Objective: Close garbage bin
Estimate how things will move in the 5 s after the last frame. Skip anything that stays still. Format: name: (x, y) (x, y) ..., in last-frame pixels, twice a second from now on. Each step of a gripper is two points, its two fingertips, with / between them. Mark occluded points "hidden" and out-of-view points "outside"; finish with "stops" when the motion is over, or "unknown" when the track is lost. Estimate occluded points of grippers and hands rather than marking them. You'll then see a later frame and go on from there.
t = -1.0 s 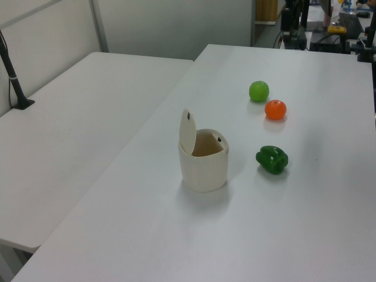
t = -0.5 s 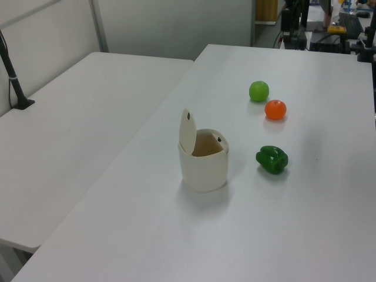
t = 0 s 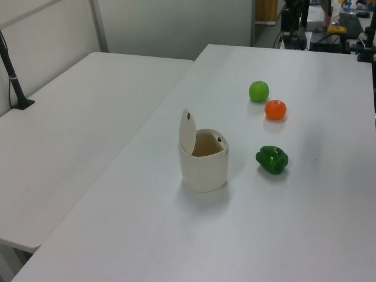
gripper: (295, 30)/(287, 42) (295, 31)/(288, 43) (294, 35)/(289, 45) (292, 42)/(291, 43) (275, 47)/(275, 47) (232, 57)/(232, 57) (194, 83)/(194, 83) (175, 102)/(175, 102) (173, 109)/(173, 109) (183, 116)/(183, 117) (196, 119)/(196, 119)

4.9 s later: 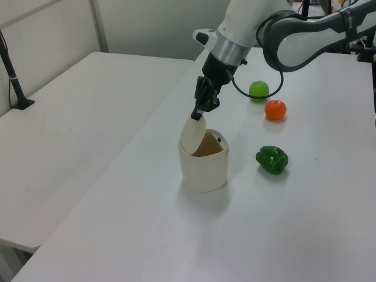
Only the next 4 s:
cream garbage bin lid: (193, 133) (199, 136) (202, 142) stops
gripper: (193, 118)/(193, 118) (203, 123)/(203, 123) (214, 136)/(214, 136) (215, 140)/(215, 140) (214, 139)/(214, 139) (221, 117)/(221, 117) (256, 73)/(256, 73) (285, 44)/(285, 45) (291, 42)/(288, 48)

